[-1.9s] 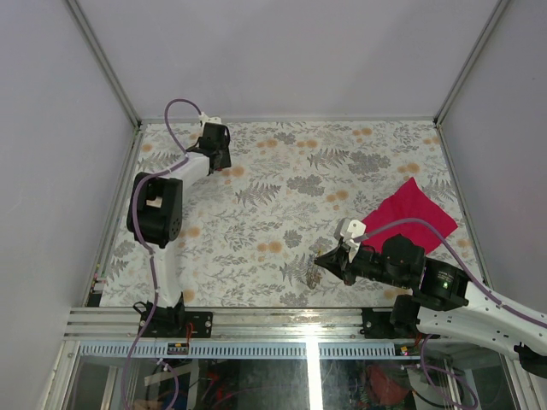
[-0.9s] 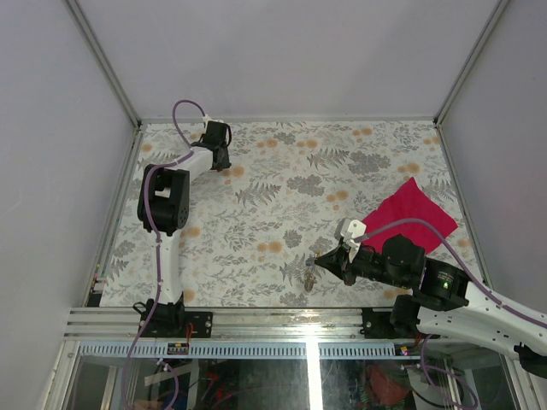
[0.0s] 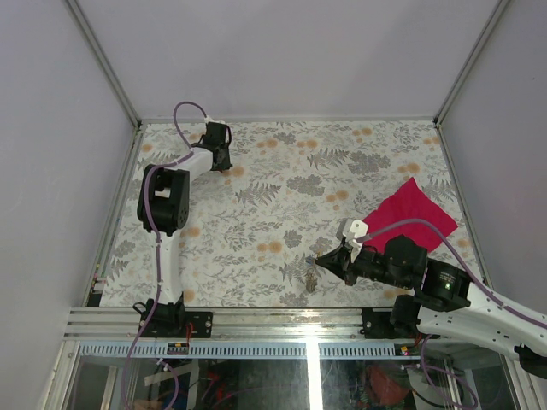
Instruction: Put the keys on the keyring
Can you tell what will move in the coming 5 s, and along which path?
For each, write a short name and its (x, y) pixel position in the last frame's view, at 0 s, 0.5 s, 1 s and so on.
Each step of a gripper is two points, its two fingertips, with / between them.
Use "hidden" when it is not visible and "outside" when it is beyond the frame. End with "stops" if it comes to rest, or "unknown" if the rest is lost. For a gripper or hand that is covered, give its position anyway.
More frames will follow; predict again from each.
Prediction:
metal keyring with clips: (311, 276) (312, 276) (312, 276) (312, 276) (313, 276) (311, 276) (312, 276) (313, 276) (320, 272) (326, 275) (324, 275)
key with red tag: hidden hidden (231, 175) hidden hidden (228, 181) (228, 182) (230, 178) (269, 187) (300, 201) (302, 209)
key with blue tag: (311, 262) (311, 262) (310, 262) (310, 262) (310, 262) (310, 262) (310, 262) (310, 262) (317, 260) (323, 262) (325, 264)
key with yellow tag: (318, 255) (318, 255) (317, 255) (318, 256) (318, 256) (317, 256) (317, 256) (318, 256) (325, 253) stops
robot's left gripper: (220, 166)/(221, 165) (224, 172)/(224, 172) (225, 172)/(225, 172) (221, 169)/(230, 170) (218, 175)/(226, 177) (217, 177)/(222, 178) (218, 179)/(218, 179) (220, 174)/(220, 174) (269, 174)/(269, 174) (307, 208)/(307, 208) (299, 201)/(299, 201)
robot's right gripper: (316, 261)/(316, 261) (316, 261)/(316, 261) (315, 263)/(315, 263) (315, 262)/(315, 262) (316, 262)/(316, 262) (316, 262)/(316, 262) (315, 263)/(315, 263) (315, 263)/(315, 263) (323, 258)/(323, 258) (332, 262)/(332, 262) (330, 263)/(330, 263)

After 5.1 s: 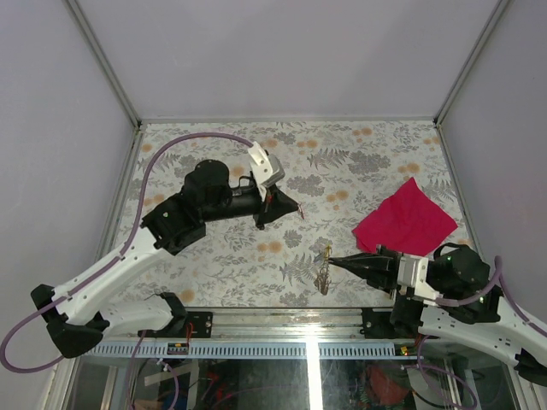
metal keyring with clips: (323, 275) (313, 271) (301, 262) (307, 252) (306, 248) (300, 249) (298, 250) (301, 253) (310, 258) (328, 269) (328, 270)
key with red tag: (301, 211) (297, 220) (298, 226) (298, 225) (297, 219) (296, 217) (296, 218) (298, 222) (306, 229) (324, 238) (322, 246)
key with blue tag: (325, 264) (304, 259) (294, 250) (299, 239) (297, 236) (298, 235) (298, 236) (301, 238) (306, 243) (315, 250) (321, 254)
key with yellow tag: (327, 252) (313, 249) (304, 239) (306, 228) (306, 224) (303, 224) (301, 225) (304, 228) (312, 233) (327, 241) (329, 244)
robot's left gripper: (299, 205)/(299, 205) (296, 217)/(296, 217) (297, 222)/(297, 222) (297, 222)/(297, 222) (298, 223)/(298, 223) (298, 227)/(298, 227) (298, 228)/(298, 228) (298, 228)/(298, 228) (299, 229)/(299, 229) (297, 224)/(297, 224) (298, 231)/(298, 236)
robot's right gripper: (330, 262)/(330, 262) (316, 257)/(316, 257) (308, 243)/(308, 243) (306, 234)/(306, 234) (305, 230)/(305, 230) (304, 228)/(304, 228) (303, 228)/(303, 228) (308, 227)/(308, 227) (314, 235)/(314, 235) (337, 243)/(337, 243) (331, 251)/(331, 251)

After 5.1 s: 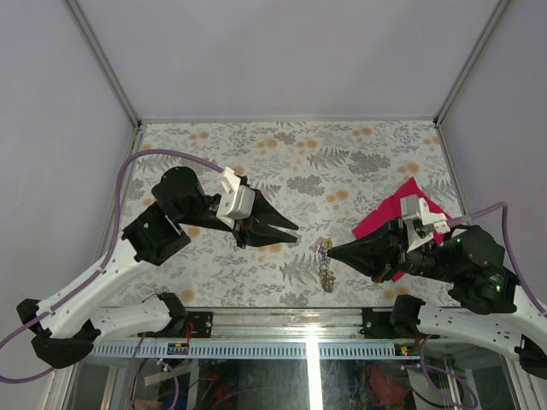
metal keyring with clips: (327, 269) (323, 267) (319, 264) (316, 262) (313, 260) (314, 256) (318, 253) (322, 251) (323, 250) (321, 252) (316, 253)
key with red tag: (320, 248) (316, 247) (312, 246) (309, 245) (310, 245) (312, 241) (314, 238) (321, 236) (324, 236) (322, 238) (320, 240)
key with blue tag: (323, 255) (320, 253) (316, 252) (313, 251) (313, 249) (314, 245) (316, 242) (319, 237) (319, 234) stops
key with yellow tag: (328, 244) (324, 242) (320, 239) (317, 236) (316, 235) (316, 231) (319, 227) stops
robot's left gripper: (299, 231)/(298, 238) (303, 234)/(302, 242) (308, 237)/(306, 245) (309, 240)/(307, 245) (309, 241)/(309, 241) (310, 238)/(310, 238) (313, 237)/(313, 237) (315, 235)/(314, 239) (310, 218)/(310, 227) (318, 228)/(317, 237) (321, 229)/(320, 236)
robot's right gripper: (328, 252)/(328, 252) (320, 248)/(320, 248) (318, 246)/(318, 246) (317, 244)/(317, 244) (316, 242)/(316, 242) (319, 235)/(319, 235) (321, 229)/(321, 229) (324, 227)/(324, 227) (328, 234)/(328, 234) stops

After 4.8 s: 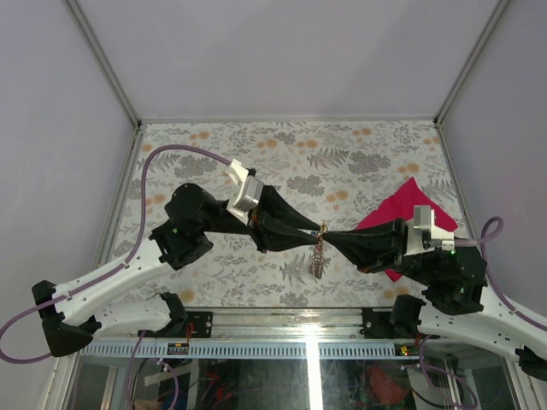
metal keyring with clips: (319, 254) (318, 253) (320, 254) (318, 245) (301, 248) (293, 244) (294, 247) (295, 246) (297, 249) (297, 250) (303, 251)
key with red tag: (320, 238) (320, 242) (321, 244) (317, 237) (300, 238) hidden (292, 232) (294, 235) (293, 241) (295, 240) (299, 241)
key with blue tag: (315, 234) hidden hidden (314, 238) (300, 239) hidden (291, 240) (292, 241) (292, 243) (294, 244) (300, 244)
key with yellow tag: (323, 227) (325, 228) (328, 228) (320, 223) (303, 225) (293, 228) (294, 228) (296, 227) hidden hidden (301, 231)
robot's left gripper: (321, 228)/(320, 236) (325, 232)/(324, 237) (324, 235)/(324, 235) (319, 229)/(319, 229) (303, 231)/(303, 231) (290, 233)/(290, 233) (293, 232)/(293, 232) (295, 234)/(295, 234) (297, 235)/(297, 235) (296, 236)/(296, 237) (293, 235)/(294, 242)
robot's right gripper: (324, 235)/(324, 235) (325, 235)/(325, 235) (325, 236)/(325, 235) (342, 235)/(347, 222) (321, 238)/(324, 229) (316, 220)/(320, 214) (310, 233)/(309, 224) (302, 237)/(301, 229) (298, 237)/(298, 233) (298, 236)/(298, 236) (304, 237)/(304, 237)

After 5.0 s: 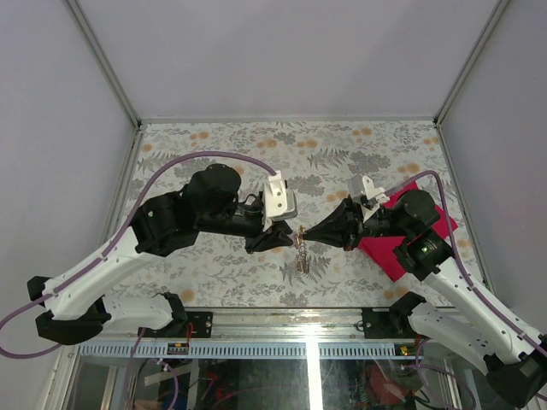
metal keyring with clips: (303, 251) (303, 250) (304, 251) (305, 250) (310, 243) (313, 243) (317, 242) stops
key with red tag: (299, 241) (299, 243) (302, 241) (304, 240) (308, 233) (312, 233) (316, 233) (318, 232) (317, 232) (317, 235) (319, 238)
key with blue tag: (300, 243) (301, 245) (302, 244) (304, 243) (308, 236) (310, 233) (313, 229) (315, 226) (315, 225) (315, 235) (311, 236)
key with yellow tag: (301, 231) (301, 231) (303, 230) (305, 228) (310, 221) (314, 219) (319, 217) (322, 215) (323, 216) (321, 216) (313, 254)
robot's left gripper: (293, 235)/(293, 242) (299, 233)/(299, 239) (300, 236)/(300, 237) (302, 237)/(302, 237) (307, 232)/(307, 232) (306, 227)/(307, 230) (314, 224)/(315, 230) (314, 223)/(315, 228) (312, 222)/(313, 228) (319, 222)/(319, 227) (321, 225)/(321, 226)
robot's right gripper: (304, 237)/(304, 237) (304, 237)/(304, 237) (305, 237)/(305, 237) (308, 234)/(308, 234) (313, 226)/(313, 226) (320, 222)/(320, 222) stops

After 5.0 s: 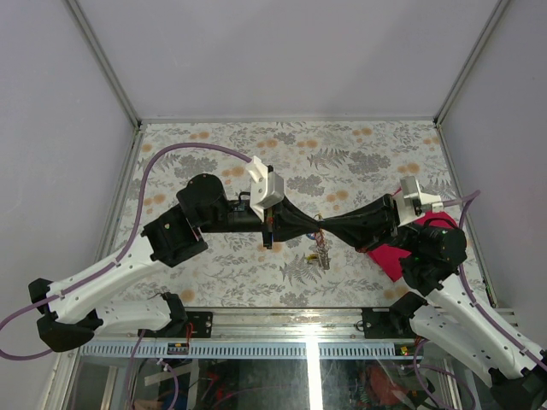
metal keyring with clips: (321, 244) (316, 240) (309, 246) (304, 253) (299, 255) (301, 259) (301, 255) (300, 254) (303, 253) (307, 254) (308, 258)
key with red tag: (320, 238) (315, 237) (306, 241) (298, 245) (296, 245) (302, 246) (297, 247) (295, 248) (299, 245) (306, 242) (307, 243)
key with blue tag: (311, 236) (312, 237) (306, 242) (300, 247) (296, 249) (298, 251) (298, 249) (299, 249) (301, 247) stops
key with yellow tag: (312, 257) (318, 219) (312, 227) (305, 236) (301, 242) (305, 244) hidden hidden hidden (311, 231) (312, 231)
robot's left gripper: (321, 225)/(321, 225) (318, 226)/(318, 226) (305, 226)/(305, 226) (297, 236)/(297, 236) (297, 242)/(297, 242) (297, 243)/(297, 243) (297, 243)/(297, 243) (297, 242)/(297, 242) (298, 236)/(299, 241) (298, 237)/(299, 244) (306, 235)/(306, 241)
robot's right gripper: (321, 224)/(321, 224) (325, 229)/(325, 221) (325, 240)/(327, 228) (314, 235)/(316, 224) (305, 237)/(305, 228) (304, 241)/(304, 232) (306, 242)/(305, 233) (303, 241)/(303, 240) (308, 238)/(308, 238) (312, 237)/(312, 237) (313, 237)/(313, 237)

